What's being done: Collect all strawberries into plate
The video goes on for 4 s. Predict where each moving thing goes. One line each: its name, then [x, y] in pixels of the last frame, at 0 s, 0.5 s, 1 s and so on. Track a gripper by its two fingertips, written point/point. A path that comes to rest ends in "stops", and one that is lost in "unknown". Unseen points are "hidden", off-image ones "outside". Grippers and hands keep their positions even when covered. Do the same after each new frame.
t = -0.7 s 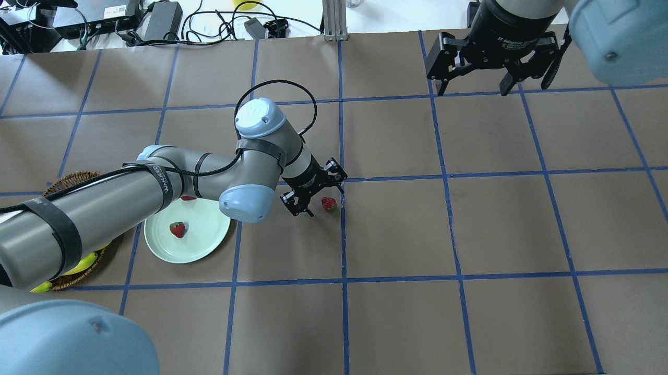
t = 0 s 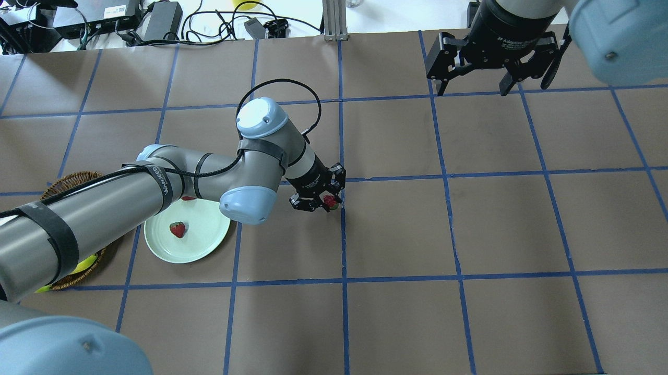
red strawberry: [331, 201] [287, 186] [224, 190] [197, 204] stops
robot's left gripper: [329, 209]/[339, 201] [289, 194]/[301, 187] [217, 196]/[230, 191] [185, 211]/[198, 205] [165, 203]/[199, 189] [178, 129]/[220, 112] [174, 106]/[222, 99] [180, 121]/[231, 116] [162, 128]/[215, 124]

